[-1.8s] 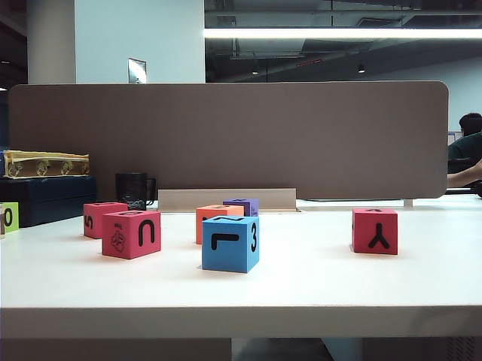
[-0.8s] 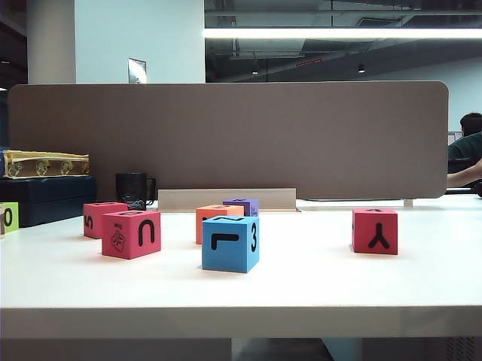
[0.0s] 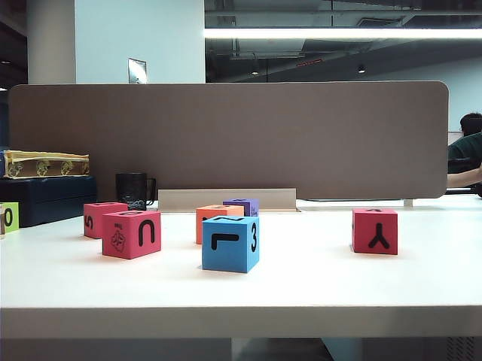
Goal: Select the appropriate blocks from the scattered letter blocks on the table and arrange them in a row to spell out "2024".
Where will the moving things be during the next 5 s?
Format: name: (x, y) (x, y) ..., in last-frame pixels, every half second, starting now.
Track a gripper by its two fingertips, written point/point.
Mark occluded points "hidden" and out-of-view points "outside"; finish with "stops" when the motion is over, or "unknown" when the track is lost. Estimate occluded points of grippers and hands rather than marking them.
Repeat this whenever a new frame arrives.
robot's left gripper: outside (8, 23)/(8, 22) (48, 63)/(49, 63) (83, 63)/(84, 63) (92, 107)/(93, 107) (102, 150)/(111, 149) (95, 173)/(123, 172) (127, 195)/(155, 185) (112, 201)/(144, 195) (113, 220)/(150, 214) (124, 239)/(149, 236)
robot's right gripper: outside outside (357, 2)/(359, 3) outside (334, 13)/(336, 14) (294, 19)/(295, 20) (269, 13)/(271, 14) (272, 14)/(273, 16) (275, 17)/(276, 18) stops

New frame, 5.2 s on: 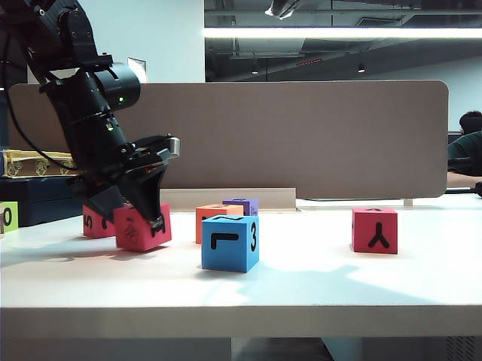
red block with U and cartoon drawing: (143, 228) (161, 218) (170, 218) (178, 217) (182, 220) stops
robot's left gripper: (132, 232)/(157, 229) (152, 225)/(176, 223) (162, 222)/(186, 219) (170, 222)/(194, 218) (167, 221)/(198, 217) (163, 209)/(201, 204) (123, 166)/(161, 170) (97, 192)/(131, 197) (98, 202)/(131, 209) (97, 188)/(131, 194) (84, 205)/(110, 215)
robot's right gripper: (278, 20)/(279, 21) (278, 20)/(279, 21) (280, 24)/(282, 25) (279, 31)/(281, 32) (279, 31)/(281, 32) (280, 31)/(281, 33) (280, 32)/(281, 33) (282, 34)/(284, 35) (290, 39)/(292, 40) (287, 37)/(288, 38) (291, 40)/(292, 41)

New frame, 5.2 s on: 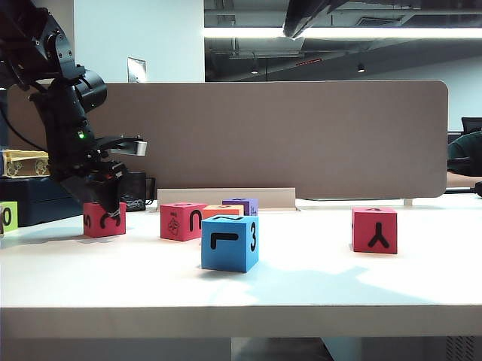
red block with U and cartoon drawing: (184, 222) (184, 222) (199, 222) stops
red block with 5 and C: (104, 220) (138, 220) (161, 221) stops
red block with Y: (375, 231) (375, 231) (375, 231) (375, 231) (375, 231) (375, 231) (375, 231) (375, 231) (375, 231) (374, 231) (363, 231)
robot's left gripper: (93, 210)/(115, 217) (124, 214)/(148, 212) (149, 215)/(174, 211) (148, 212)/(177, 207) (158, 152)/(186, 146) (193, 103)/(194, 101) (200, 71)/(200, 71) (186, 20)/(186, 20) (179, 0)/outside outside outside
robot's right gripper: (291, 40)/(292, 41) (287, 38)/(288, 39) (287, 38)/(288, 39) (286, 38)/(287, 39) (295, 60)/(297, 61) (352, 95)/(353, 95) (368, 159)/(369, 160) (359, 180)/(393, 183) (359, 201)/(415, 205) (343, 227)/(402, 234) (349, 232)/(386, 237)

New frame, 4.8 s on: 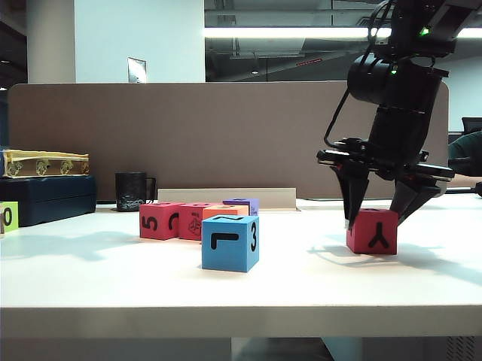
red block with Y: (373, 232) (342, 226) (305, 213) (290, 222) (274, 227) (272, 228) (272, 228) (272, 228) (272, 228) (268, 228) (257, 227)
robot's left gripper: outside outside outside outside outside outside outside (165, 4)/(165, 4) (166, 4)/(166, 3) (166, 4)/(167, 3) (162, 7)/(163, 6)
robot's right gripper: (350, 232)/(390, 238) (315, 223)/(348, 232) (284, 210)/(314, 219) (274, 222)/(305, 234) (255, 212)/(293, 229) (249, 203)/(293, 223) (263, 167)/(284, 175) (310, 194)/(311, 194) (315, 214)/(316, 214) (292, 227)/(294, 228) (287, 230)/(289, 230)

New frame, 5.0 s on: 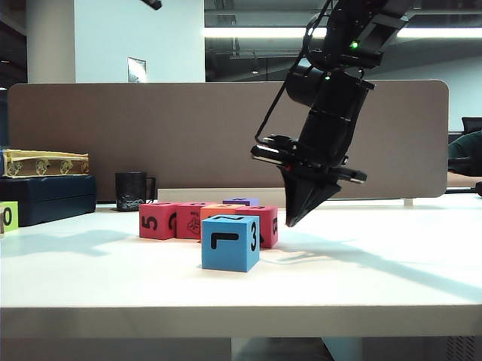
red block with U and cartoon drawing: (197, 220) (197, 220) (197, 220) (197, 220) (197, 220) (197, 220) (196, 221) (195, 223) (192, 225) (190, 223) (186, 225)
red block with Y: (257, 227) (257, 227) (257, 227) (257, 227) (257, 227) (257, 227) (258, 227) (261, 227) (267, 227) stops
robot's left gripper: (160, 8)/(161, 7) (156, 53)/(157, 53) (105, 108)/(106, 108) (161, 149)/(162, 149) (199, 167)/(200, 167) (205, 185)/(205, 184) (204, 200)/(204, 200) (201, 204)/(202, 204) (201, 207)/(201, 207) (192, 209)/(192, 209) (184, 200)/(185, 199)
robot's right gripper: (289, 229)/(290, 229) (290, 201)/(291, 201) (290, 202)/(291, 202) (289, 227)/(291, 228) (301, 165)/(302, 165) (265, 78)/(266, 79) (259, 69)/(260, 70) stops

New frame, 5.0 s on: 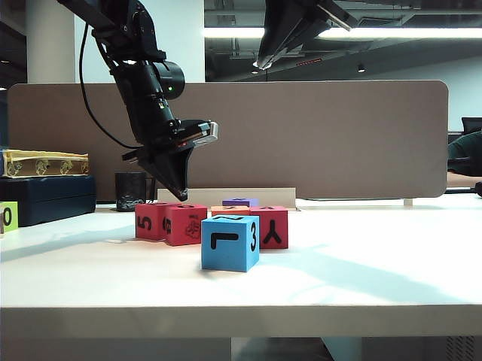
robot's left gripper: (184, 200)/(184, 200) (187, 198)/(188, 198) (185, 203)/(186, 203) (192, 204)/(192, 204) (192, 207)/(192, 207) (202, 209)/(202, 209) (195, 200)/(195, 200) (169, 199)/(170, 199) (159, 214)/(160, 214) (139, 209)/(139, 209) (164, 191)/(164, 191)
robot's right gripper: (261, 70)/(262, 71) (260, 69)/(262, 70) (260, 69)/(262, 70) (261, 70)/(263, 71) (279, 59)/(280, 60) (281, 60)/(283, 60) (282, 60)/(283, 61) (284, 62)/(286, 63) (282, 60)/(283, 60) stops

